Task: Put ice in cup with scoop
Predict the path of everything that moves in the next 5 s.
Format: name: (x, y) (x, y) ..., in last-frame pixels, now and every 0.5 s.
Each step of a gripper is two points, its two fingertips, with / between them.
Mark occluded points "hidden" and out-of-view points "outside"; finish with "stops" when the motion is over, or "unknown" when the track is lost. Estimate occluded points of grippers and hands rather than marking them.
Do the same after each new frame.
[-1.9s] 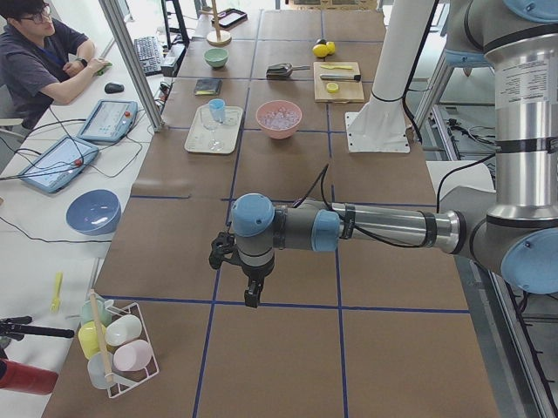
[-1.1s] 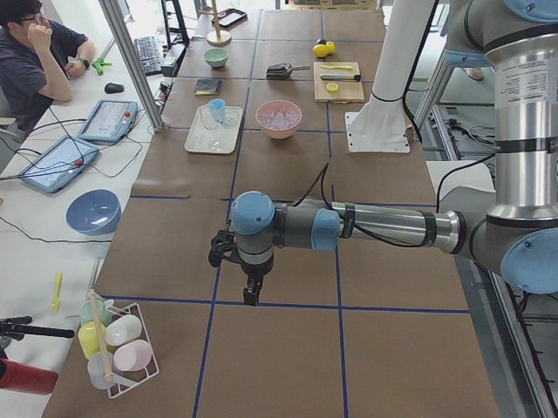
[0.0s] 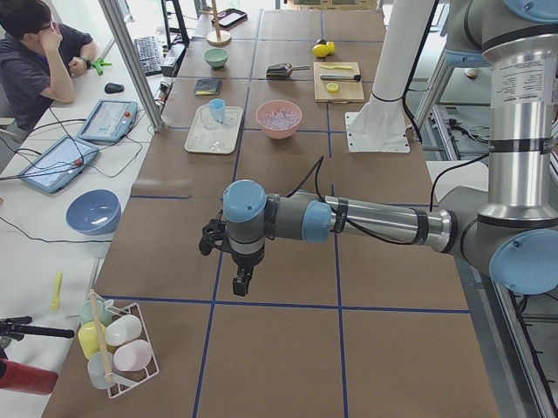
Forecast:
robot's left gripper: (244, 291)/(254, 261) (217, 268)/(231, 240) (195, 244)/(215, 221) (193, 210)/(216, 193) (219, 175)/(243, 168) (251, 156)/(273, 153) (268, 148)/(288, 147) (270, 143)/(289, 143) stops
robot's right gripper: (288, 7)/(288, 1) (288, 7)/(288, 0) (288, 7)/(287, 0) (288, 7)/(287, 1) (288, 9)/(287, 2) (287, 13)/(285, 6) (287, 16)/(285, 9) (287, 22)/(286, 15) (293, 36)/(294, 29) (303, 58)/(304, 50) (303, 73)/(304, 65)

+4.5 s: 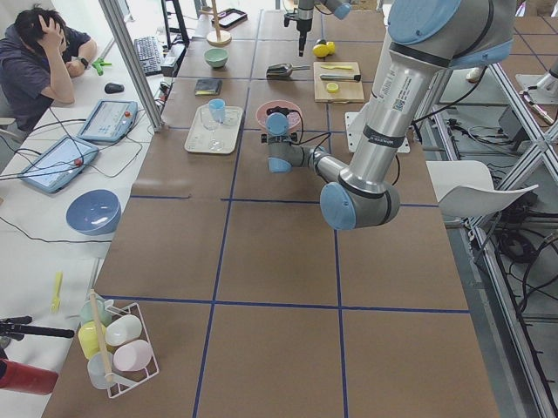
metal scoop: (282, 71) (282, 71) (282, 71) (282, 71) (282, 71) (282, 71) (282, 72) (283, 72) (284, 73) (287, 76) (289, 80)
robot's right gripper: (303, 60)/(305, 52) (303, 74)/(304, 66) (305, 76)/(306, 69) (306, 74)/(306, 72) (307, 74)/(307, 72) (306, 72)/(304, 70) (304, 66)/(301, 65) (301, 60)/(298, 59) (304, 56)/(300, 54) (309, 54)/(305, 52) (308, 59)/(304, 58)

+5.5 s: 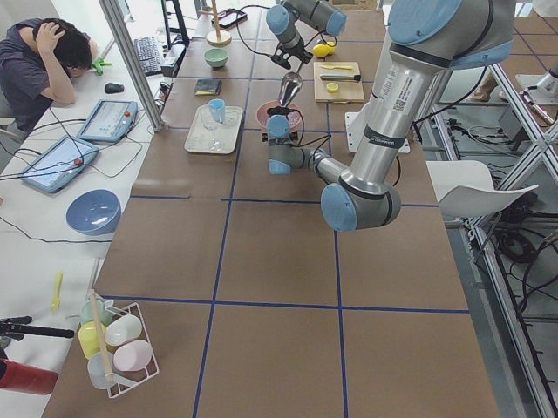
metal scoop: (290, 87) (288, 90) (286, 93) (286, 95) (287, 96) (289, 97) (287, 102) (284, 106) stops
robot's right gripper: (309, 65)/(306, 63) (308, 68)/(304, 66) (305, 69)/(301, 67) (305, 71)/(301, 69) (306, 70)/(302, 68) (308, 72)/(304, 70) (304, 80)/(300, 78) (301, 88)/(297, 86) (299, 93)/(296, 91) (301, 92)/(297, 90) (301, 96)/(298, 95)

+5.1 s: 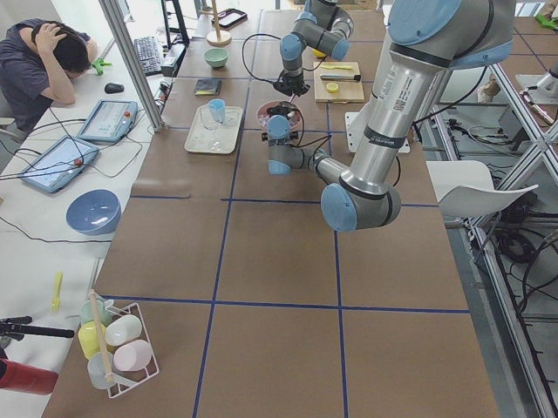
metal scoop: (283, 110) (283, 109) (283, 108) (282, 105) (280, 102) (277, 98) (273, 92) (263, 81) (250, 78) (237, 76) (237, 77)
robot's right gripper: (302, 97)/(298, 96) (302, 99)/(298, 97) (302, 98)/(299, 96) (302, 96)/(299, 95) (302, 94)/(299, 92) (301, 92)/(297, 91) (297, 85)/(294, 83) (290, 75)/(288, 73) (278, 70)/(277, 68) (267, 73)/(265, 71) (263, 76)/(262, 73)

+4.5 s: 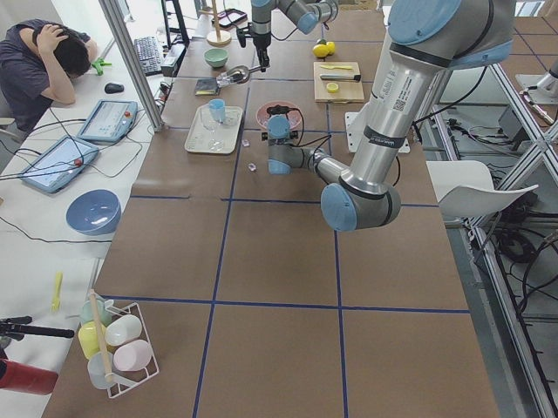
metal scoop: (236, 76) (237, 77) (238, 79) (236, 79) (232, 78) (228, 76) (227, 72) (225, 68) (234, 57) (250, 43) (261, 38)
robot's right gripper: (266, 74)/(265, 71) (263, 76)/(261, 73) (264, 73)/(262, 70) (263, 68)/(261, 65) (257, 63)/(255, 60) (254, 61)/(251, 58) (254, 61)/(251, 58) (253, 57)/(250, 54) (258, 47)/(256, 45) (278, 38)/(278, 36) (288, 37)/(288, 35)

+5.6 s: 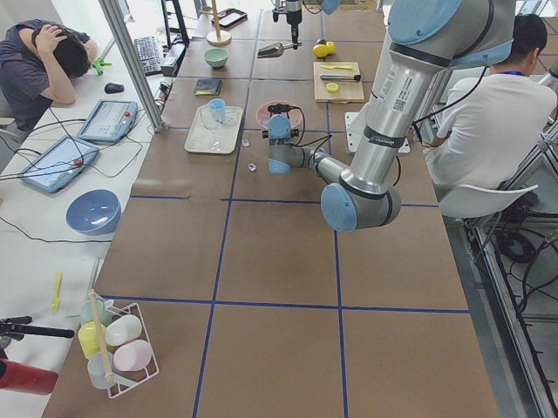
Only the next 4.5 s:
metal scoop: (274, 50) (277, 57) (281, 63) (283, 68) stops
robot's left gripper: (271, 135)/(291, 135) (271, 136)/(291, 135) (271, 136)/(291, 135) (271, 135)/(291, 135) (271, 135)/(291, 135) (271, 136)/(291, 135) (269, 136)/(289, 136) (258, 142)/(278, 140) (234, 158)/(256, 155) (201, 190)/(227, 186)
robot's right gripper: (298, 52)/(298, 50) (303, 65)/(303, 63) (306, 70)/(306, 68) (307, 72)/(307, 69) (307, 74)/(308, 70) (304, 73)/(305, 64) (287, 51)/(288, 42) (280, 20)/(277, 12) (288, 7)/outside (289, 6)/outside

